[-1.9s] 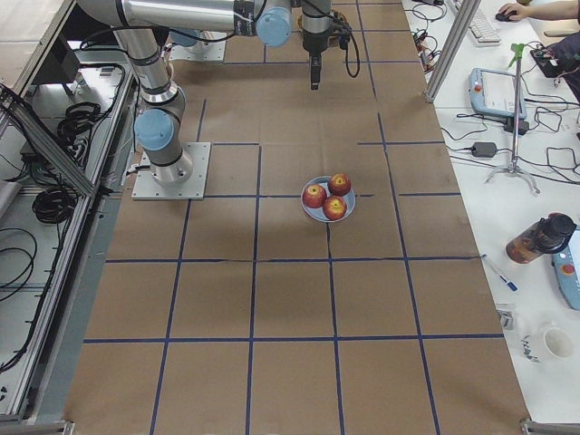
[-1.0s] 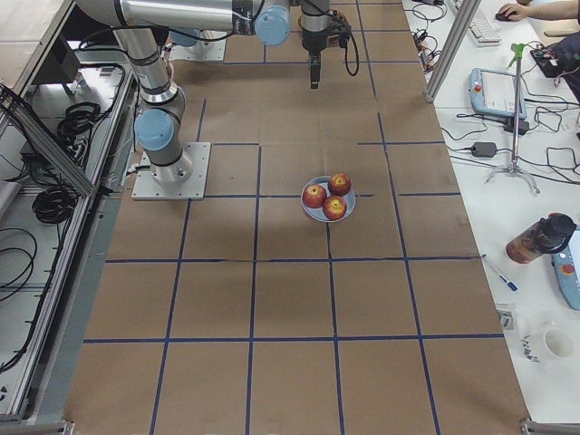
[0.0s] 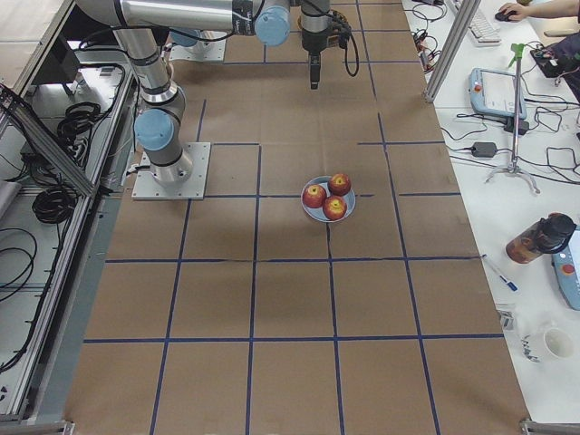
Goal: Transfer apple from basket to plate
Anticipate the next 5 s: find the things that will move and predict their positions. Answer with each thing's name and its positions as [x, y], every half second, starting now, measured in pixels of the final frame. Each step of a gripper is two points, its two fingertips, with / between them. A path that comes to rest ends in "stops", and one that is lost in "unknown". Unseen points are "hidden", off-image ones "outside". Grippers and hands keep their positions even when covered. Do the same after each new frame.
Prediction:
robot's left gripper: outside outside/[293, 9] [306, 2]/[300, 12] [317, 11]/[311, 21] [324, 19]/[316, 28] [327, 24]/[319, 32] [325, 28]/[320, 34] [328, 24]/[323, 29] [335, 22]/[331, 28] [333, 43]/[330, 49] [329, 69]/[327, 76]

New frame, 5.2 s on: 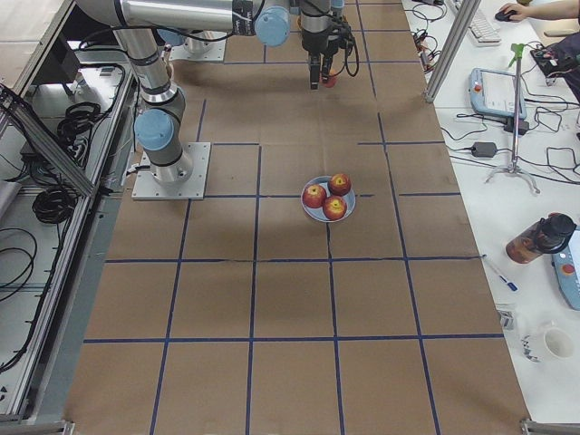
red-yellow apple: [329, 79] [326, 84] [324, 89] [322, 94] stops
robot's left gripper: [327, 78]/[326, 84] [323, 89]/[321, 96] [321, 93]/[319, 100] [324, 86]/[320, 98] [326, 54]/[323, 66] [318, 3]/[314, 14] outside stops
robot's right gripper: [314, 71]/[314, 89] [314, 71]/[314, 89] [314, 71]/[314, 89] [314, 71]/[314, 89] [313, 71]/[314, 89] [313, 71]/[314, 89] [318, 69]/[318, 86] [325, 70]/[325, 86] [326, 77]/[326, 92] [325, 86]/[325, 100] [323, 91]/[323, 102]

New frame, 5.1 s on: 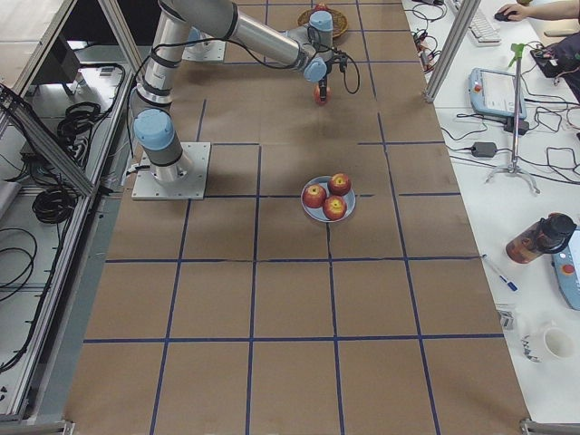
red-yellow apple: [322, 94] [329, 104] [337, 113] [343, 124] [339, 148] [335, 172] [332, 185] stops
robot's right gripper: [323, 92]/[323, 102] [325, 87]/[325, 95] [334, 85]/[334, 94] [345, 124]/[346, 134] [336, 166]/[339, 178] [333, 180]/[336, 191] [334, 182]/[337, 194] [339, 167]/[344, 188] [338, 120]/[342, 140] [320, 82]/[322, 101] [319, 70]/[321, 88]

